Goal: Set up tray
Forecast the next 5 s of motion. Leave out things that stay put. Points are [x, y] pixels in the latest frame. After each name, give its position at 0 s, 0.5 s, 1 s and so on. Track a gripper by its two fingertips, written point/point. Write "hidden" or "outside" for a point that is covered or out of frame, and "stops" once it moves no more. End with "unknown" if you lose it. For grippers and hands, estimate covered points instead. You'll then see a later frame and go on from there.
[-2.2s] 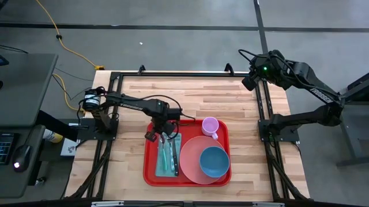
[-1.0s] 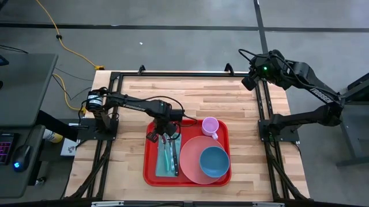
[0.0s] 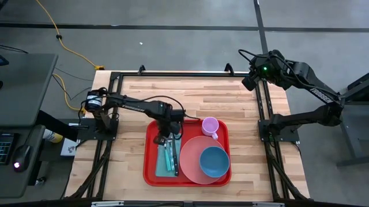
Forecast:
robot's left gripper: [168, 136]/[167, 137] [168, 149]/[168, 149] [170, 146]/[170, 146] [169, 150]/[169, 150] [167, 152]/[167, 152] [169, 154]/[169, 154] [173, 154]/[173, 154] [174, 152]/[174, 152] [171, 151]/[171, 151] [170, 153]/[170, 153] [176, 153]/[176, 153]

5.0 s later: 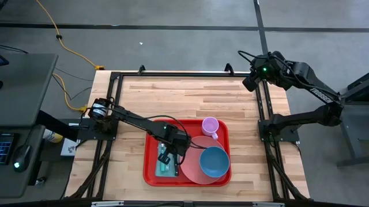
robot's left gripper: [176, 153]/[176, 153] [176, 157]/[176, 158] [179, 164]/[179, 164] [177, 173]/[177, 173] [180, 174]/[180, 174] [180, 174]/[180, 174] [178, 174]/[178, 174] [180, 171]/[179, 172] [173, 135]/[172, 135] [164, 135]/[164, 135] [164, 161]/[164, 161]
robot's right gripper: [251, 70]/[255, 66] [252, 69]/[256, 66] [252, 71]/[256, 68] [254, 73]/[259, 70] [254, 74]/[258, 71] [255, 75]/[259, 72] [255, 75]/[259, 72] [255, 76]/[259, 72] [254, 77]/[259, 74] [254, 81]/[258, 77] [256, 84]/[259, 79]

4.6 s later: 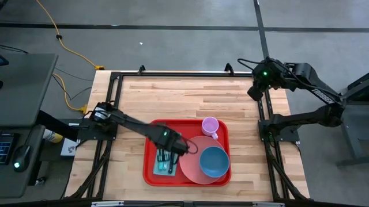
robot's left gripper: [162, 140]/[162, 140] [163, 163]/[163, 163] [157, 173]/[157, 174] [156, 169]/[156, 169] [156, 173]/[156, 173] [159, 175]/[159, 175] [158, 166]/[159, 166] [172, 125]/[173, 126] [146, 89]/[148, 90] [144, 90]/[145, 92] [154, 89]/[154, 91]
robot's right gripper: [254, 82]/[257, 78] [257, 84]/[260, 79] [258, 83]/[261, 79] [257, 83]/[260, 79] [257, 83]/[260, 79] [258, 83]/[260, 79] [258, 83]/[260, 79] [266, 88]/[268, 83] [291, 87]/[292, 82] [294, 79]/[295, 76] [282, 94]/[281, 88]

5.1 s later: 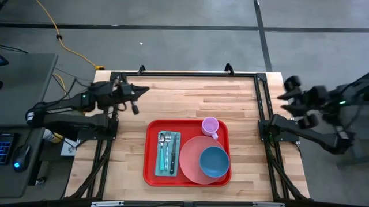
robot's left gripper: [150, 87]/[151, 89] [134, 95]/[134, 96] [136, 95]/[137, 96] [136, 101]/[137, 102] [142, 107]/[142, 110] [146, 112]/[146, 114] [146, 112]/[147, 114] [147, 116]/[147, 119] stops
robot's right gripper: [279, 103]/[277, 96] [252, 100]/[250, 95] [237, 109]/[236, 104] [231, 117]/[230, 113] stops

